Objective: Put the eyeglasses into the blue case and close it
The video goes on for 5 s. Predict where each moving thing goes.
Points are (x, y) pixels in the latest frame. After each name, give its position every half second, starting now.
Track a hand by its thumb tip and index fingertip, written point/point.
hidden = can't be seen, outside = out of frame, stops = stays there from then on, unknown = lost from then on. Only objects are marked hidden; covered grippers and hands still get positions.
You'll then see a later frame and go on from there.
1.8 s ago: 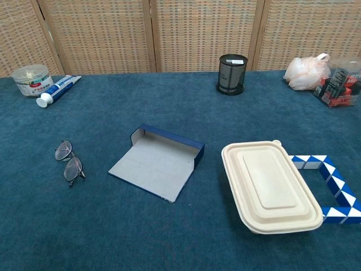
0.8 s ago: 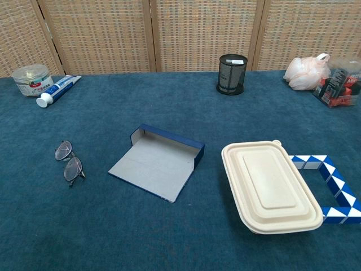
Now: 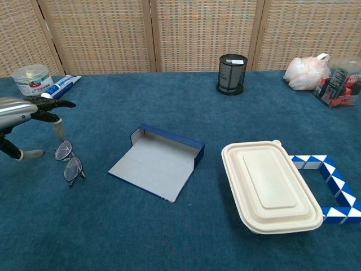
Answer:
wire-frame eyeglasses: (69, 162) (69, 162) (69, 162) (70, 163) (77, 149) (105, 138) (136, 144) (150, 153) (156, 156) stops
five-fingered robot hand: (43, 152)/(62, 139) (58, 155)/(75, 143) (65, 159)/(78, 147) (70, 158)/(74, 153) (74, 145)/(77, 142) (102, 133)/(105, 130) (133, 140)/(135, 136) (147, 149)/(149, 145) (152, 151)/(169, 125) (148, 158)/(179, 113) (146, 159)/(179, 114)

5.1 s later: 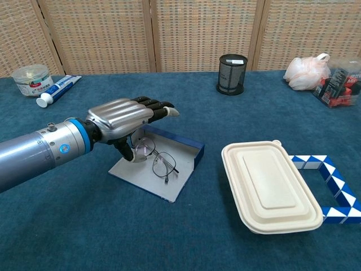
wire-frame eyeglasses: (157, 158) (159, 158) (166, 156) (170, 154) (170, 154) (170, 154) (170, 154) (171, 154) (173, 151) (175, 149) (169, 155)
blue glasses case: (157, 161) (157, 161) (157, 161) (157, 161) (157, 161) (157, 161) (157, 161) (158, 161) (160, 157) (164, 151) (162, 155)
five-fingered robot hand: (146, 158)/(179, 114) (146, 149)/(186, 116) (155, 146)/(192, 111) (152, 145)/(186, 104) (126, 161)/(153, 125) (120, 177)/(142, 153) (127, 182)/(148, 160) (131, 184)/(149, 164) (132, 177)/(150, 165) (134, 164)/(150, 160) (142, 153)/(153, 149)

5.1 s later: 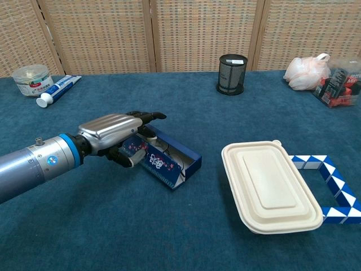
wire-frame eyeglasses: (167, 157) (145, 164) (89, 172) (94, 174) (98, 177) hidden hidden hidden hidden hidden hidden
blue glasses case: (161, 156) (143, 160) (87, 169) (90, 172) (98, 172) (99, 173) (99, 173) (99, 173) (102, 170) (107, 167) (107, 166)
five-fingered robot hand: (144, 151)/(153, 146) (120, 146)/(130, 141) (61, 152)/(74, 149) (75, 154)/(87, 150) (88, 151)/(107, 137) (80, 153)/(117, 109) (65, 172)/(114, 116) (73, 190)/(127, 141) (87, 184)/(136, 137) (96, 176)/(138, 130) (89, 173)/(131, 125)

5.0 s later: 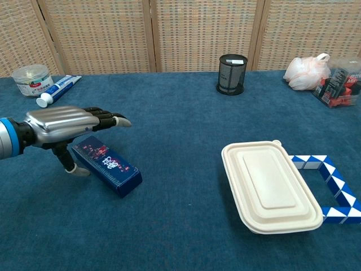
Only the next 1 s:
five-fingered robot hand: (89, 173)/(131, 125) (20, 117)/(47, 48) outside

